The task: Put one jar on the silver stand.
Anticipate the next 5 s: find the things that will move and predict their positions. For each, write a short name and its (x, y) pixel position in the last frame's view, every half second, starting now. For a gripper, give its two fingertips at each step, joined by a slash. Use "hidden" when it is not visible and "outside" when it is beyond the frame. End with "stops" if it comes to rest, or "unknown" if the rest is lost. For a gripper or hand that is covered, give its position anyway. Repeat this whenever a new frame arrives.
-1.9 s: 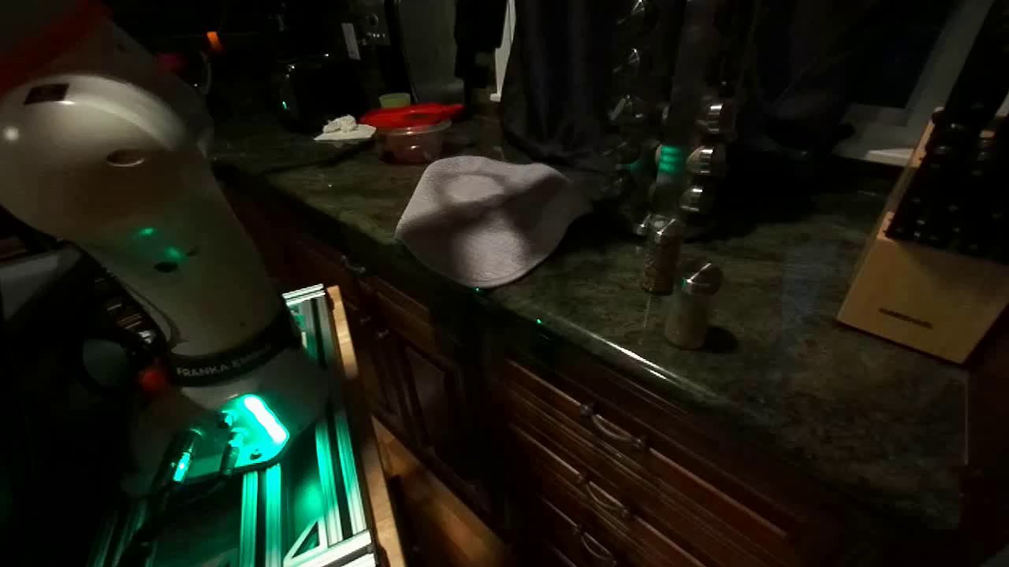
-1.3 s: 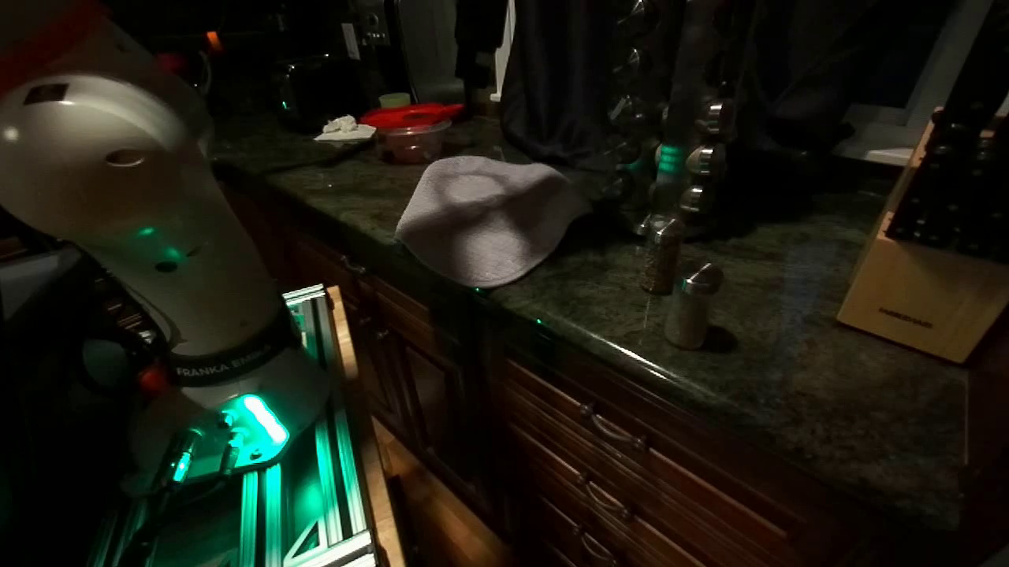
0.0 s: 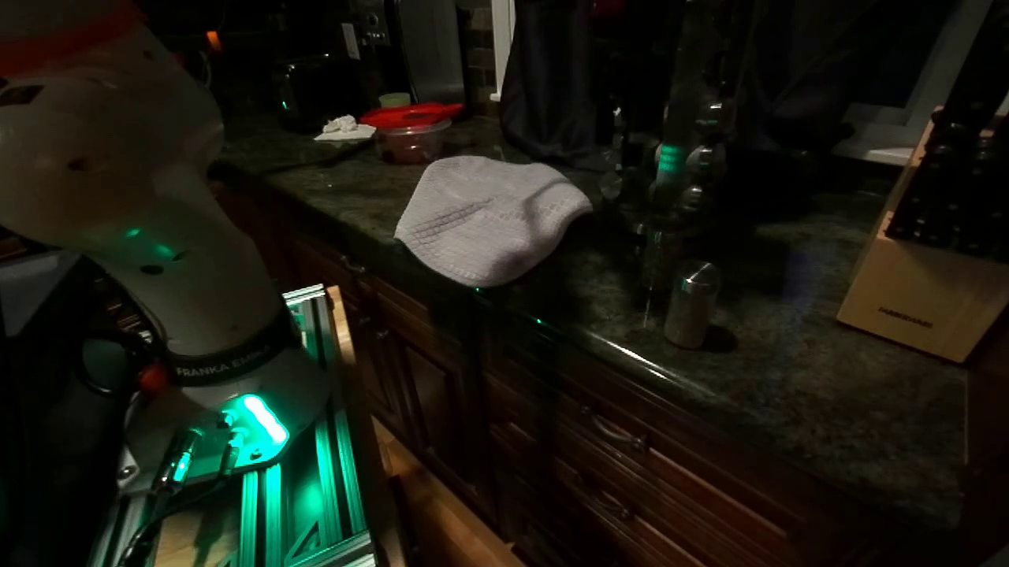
gripper: (631, 166)/(605, 147) (640, 182)/(614, 160) (650, 205)/(625, 181) (666, 224)/(641, 198) (669, 245)/(645, 216) (672, 249)/(650, 219) (675, 249)/(653, 219) (671, 252)/(651, 222) (663, 256)/(650, 236) (664, 256)/(652, 237) (681, 257)/(659, 225)

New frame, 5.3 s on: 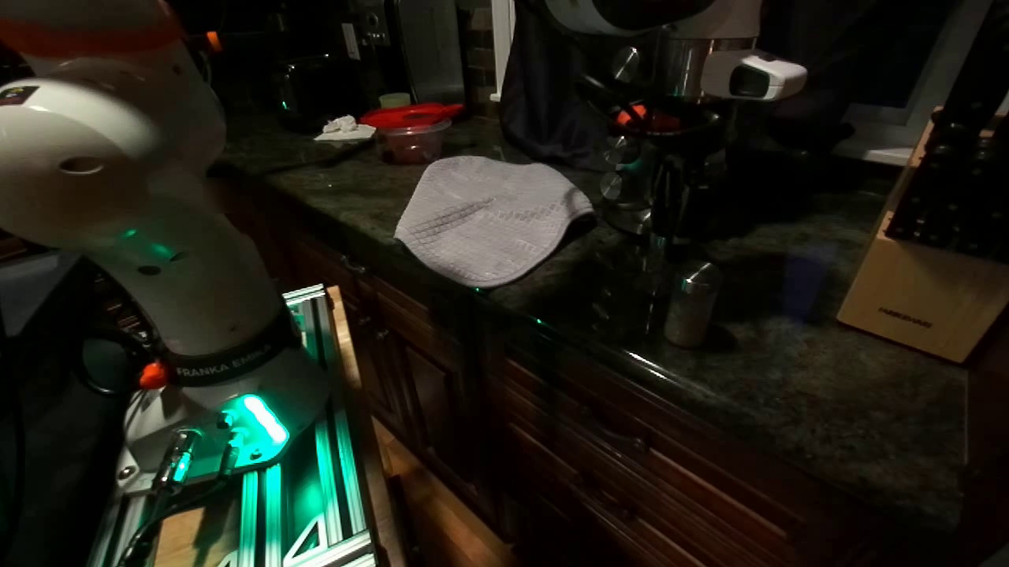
dark spice jar with silver lid: (662, 255) (664, 251) (694, 191) (710, 132) (717, 87) (722, 68) (743, 56) (747, 53) stops
gripper: (675, 259)/(659, 236) (674, 256)/(663, 239) (715, 201)/(701, 184) (726, 122)/(711, 107) (742, 75)/(729, 57) (741, 76)/(735, 53) (763, 64)/(761, 38) (772, 59)/(773, 32) (751, 68)/(755, 42) (751, 64)/(757, 37) (754, 60)/(762, 35)

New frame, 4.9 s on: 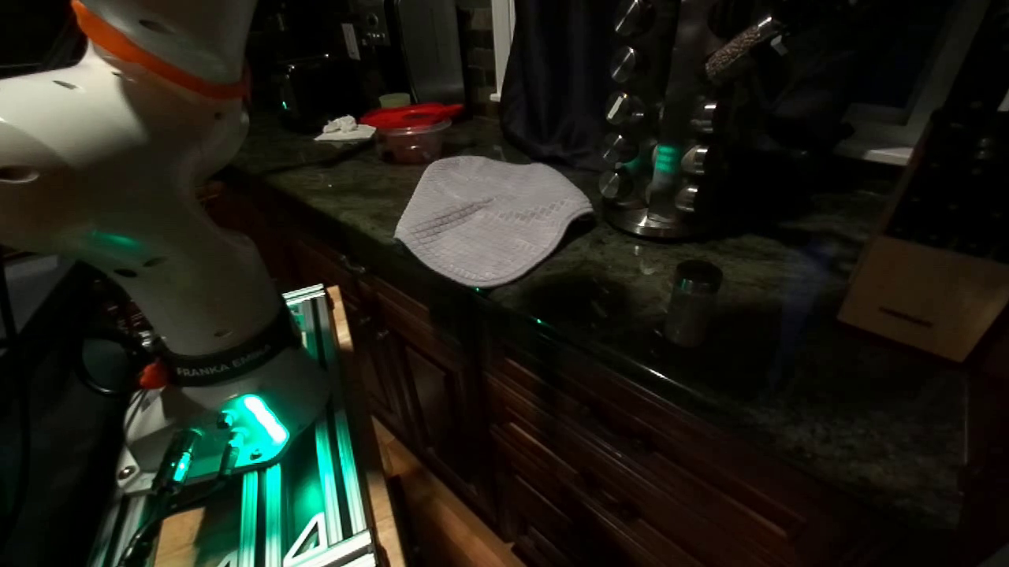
dark spice jar with silver lid: (744, 47) (737, 47) (732, 47) (733, 47) (730, 47) (718, 46) (703, 49) (694, 56) (691, 63) (687, 70) (685, 73)
gripper: (754, 60)/(762, 35) (752, 59)/(761, 34) (742, 56)/(752, 34) (740, 55)/(751, 35) (744, 54)/(757, 35) (726, 47)/(742, 32) (707, 46)/(728, 37) (702, 48)/(727, 38) (692, 61)/(718, 48) (685, 78)/(711, 62) (680, 71)/(710, 51)

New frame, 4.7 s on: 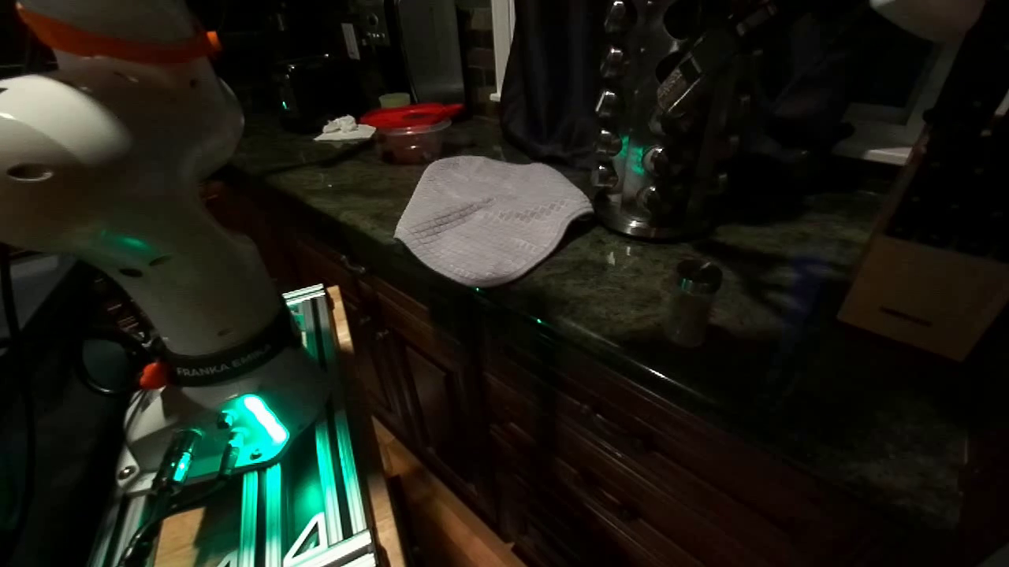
gripper: (684, 79)/(711, 61) (676, 67)/(709, 47) (671, 80)/(703, 62) (677, 75)/(711, 57) (676, 73)/(710, 55) (677, 79)/(712, 63) (677, 75)/(712, 59) (677, 75)/(712, 60) (675, 75)/(709, 61) (671, 78)/(707, 65) (663, 80)/(697, 67)

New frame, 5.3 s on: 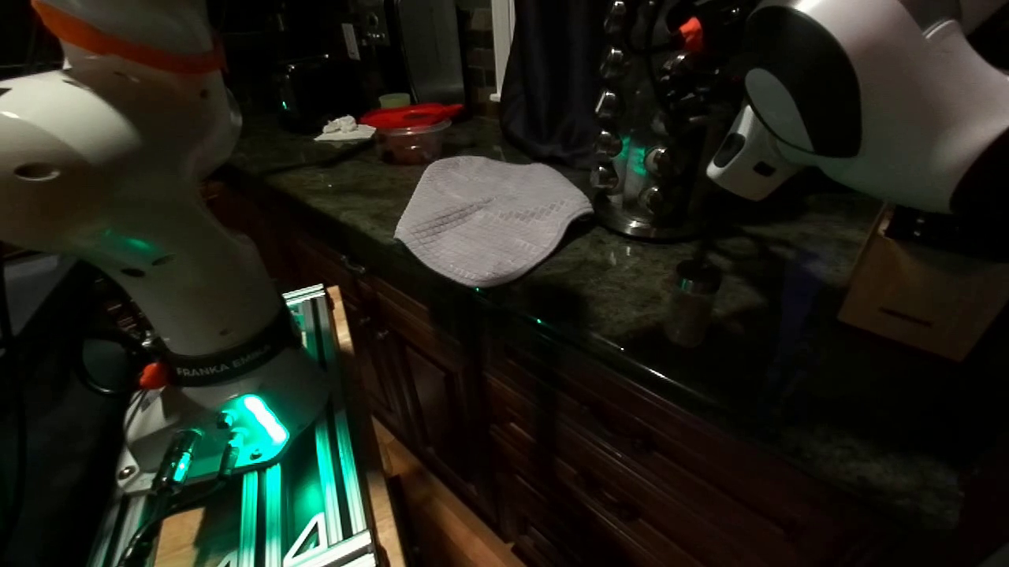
gripper: (660, 80)/(693, 66) (658, 79)/(691, 65) (659, 79)/(692, 65) (659, 83)/(717, 58) (675, 78)/(744, 44) (676, 78)/(738, 33) (679, 78)/(722, 23) (712, 82)/(740, 21) (720, 77)/(735, 16) (710, 60)/outside (713, 40)/outside

